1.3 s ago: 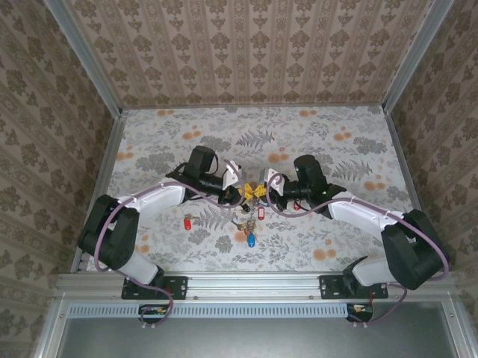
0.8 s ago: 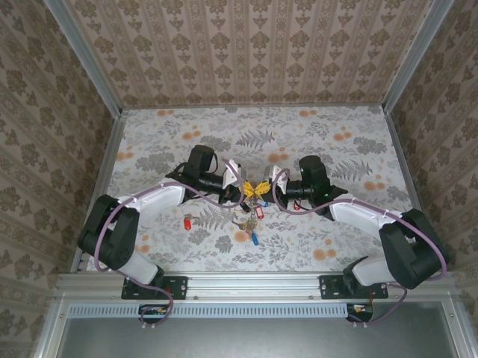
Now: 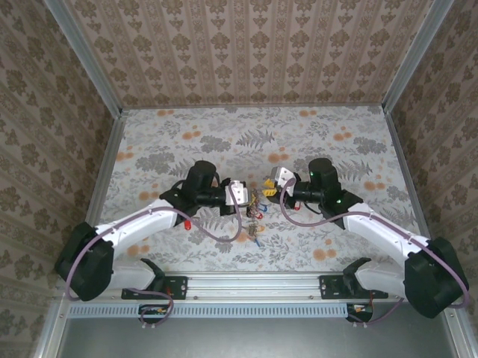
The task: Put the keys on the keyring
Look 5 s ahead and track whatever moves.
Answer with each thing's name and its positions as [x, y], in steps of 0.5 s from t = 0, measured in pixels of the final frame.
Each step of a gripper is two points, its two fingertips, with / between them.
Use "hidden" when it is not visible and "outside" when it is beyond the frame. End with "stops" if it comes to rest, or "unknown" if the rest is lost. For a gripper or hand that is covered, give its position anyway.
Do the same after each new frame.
key with red tag: [297, 203] [297, 203] [297, 203] [297, 203] [296, 202] [296, 201] [281, 198] [265, 196] [256, 194] stops
robot's left gripper: [253, 198]/[253, 198] [251, 195]/[251, 195] [243, 191]/[243, 191] [246, 193]/[246, 193] stops
robot's right gripper: [263, 191]/[264, 185] [265, 186]/[268, 181] [301, 187]/[307, 188] [296, 196]/[302, 197] [298, 196]/[302, 197] [300, 194]/[300, 194] [283, 186]/[284, 186] [265, 189]/[265, 189] [252, 192]/[252, 192] [251, 191]/[251, 191] [251, 188]/[252, 187]

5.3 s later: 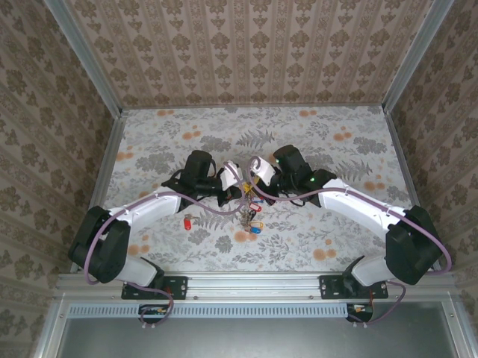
key with red tag: [252, 192] [259, 192] [265, 192] [265, 193] [262, 195] [261, 196] [260, 195] stops
robot's right gripper: [253, 186]/[253, 186] [256, 186]/[256, 186] [262, 182]/[262, 182] [260, 189]/[261, 189] [255, 193]/[256, 193] [258, 189]/[258, 189] stops

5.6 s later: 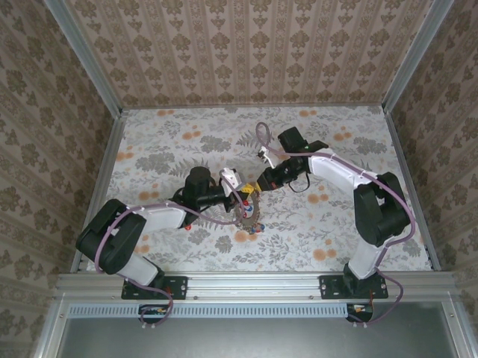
key with red tag: [258, 192] [255, 192] [261, 198] [268, 204] [274, 209] [276, 212] stops
robot's right gripper: [256, 189]/[257, 189] [253, 189]/[254, 189] [252, 188]/[253, 188] [254, 185]/[259, 183] [261, 186]/[265, 182] [258, 189]/[260, 181] [255, 190]/[255, 189] stops

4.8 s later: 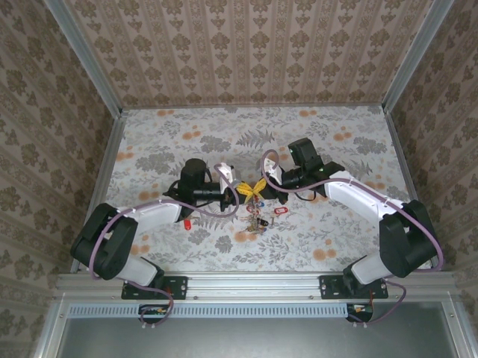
key with red tag: [279, 213] [279, 213] [279, 214] [279, 214] [279, 214] [282, 213] [283, 207] [269, 199] [261, 196] [258, 197] [257, 198]
robot's right gripper: [254, 192]/[254, 192] [269, 185]/[272, 181] [272, 207]/[277, 206] [275, 213]/[281, 212] [281, 209]/[286, 208] [281, 212]/[284, 212] [279, 204]/[279, 204] [270, 190]/[271, 190] [263, 188]/[263, 188] [259, 193]/[259, 193] [258, 193]/[258, 193]

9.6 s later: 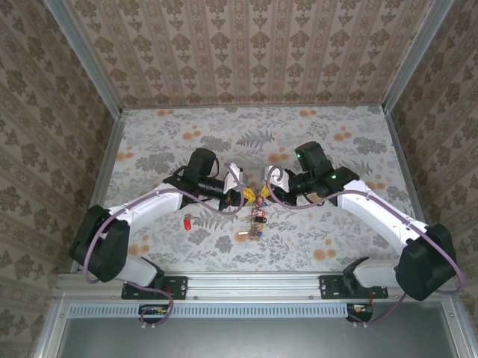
key with red tag: [259, 201] [261, 202] [262, 203] [260, 207] [257, 210] [258, 210] [256, 209] stops
robot's right gripper: [262, 194]/[262, 194] [265, 199]/[265, 199] [266, 199]/[266, 198] [261, 205]/[261, 205] [258, 207]/[258, 206] [260, 203]/[260, 202] [259, 204]/[259, 203] [257, 205]/[257, 204] [255, 205]/[255, 205] [255, 203]/[255, 202] [259, 201]/[259, 200]

